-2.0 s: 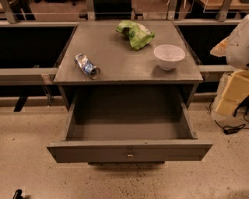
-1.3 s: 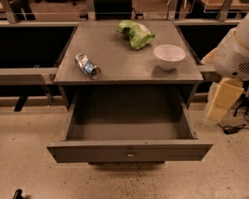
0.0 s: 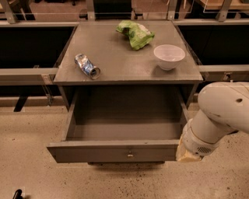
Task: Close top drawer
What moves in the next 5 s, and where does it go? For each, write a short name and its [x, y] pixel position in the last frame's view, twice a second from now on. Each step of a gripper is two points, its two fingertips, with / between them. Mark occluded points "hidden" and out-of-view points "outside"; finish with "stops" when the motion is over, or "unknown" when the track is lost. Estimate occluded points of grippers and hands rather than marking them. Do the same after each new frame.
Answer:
gray top drawer: [129, 126] [129, 126] [129, 126] [129, 126] [129, 126] [129, 126] [129, 126] [129, 121] [129, 119] stops
robot gripper with yellow fingers: [177, 156]/[179, 160] [174, 158]/[176, 162] [170, 159]/[173, 163] [167, 160]/[169, 164] [165, 160]/[167, 164] [165, 160]/[167, 164] [164, 158]/[167, 166] [164, 144]/[173, 184] [160, 142]/[169, 181] [155, 147]/[160, 170] [149, 151]/[151, 158]

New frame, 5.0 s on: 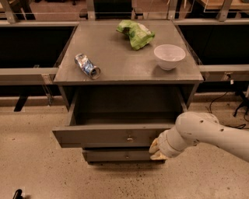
gray top drawer: [129, 117] [129, 117] [128, 116] [128, 114] [128, 112] [128, 111] [128, 109] [128, 109] [128, 108] stops
robot gripper with yellow fingers: [149, 151]/[151, 158] [148, 151]/[149, 156] [146, 150]/[147, 154] [145, 147]/[146, 151] [144, 144]/[146, 148] [143, 140]/[145, 144] [142, 136]/[143, 140] [140, 135]/[142, 139] [138, 132]/[139, 136] [138, 130]/[140, 134] [139, 124]/[141, 128]

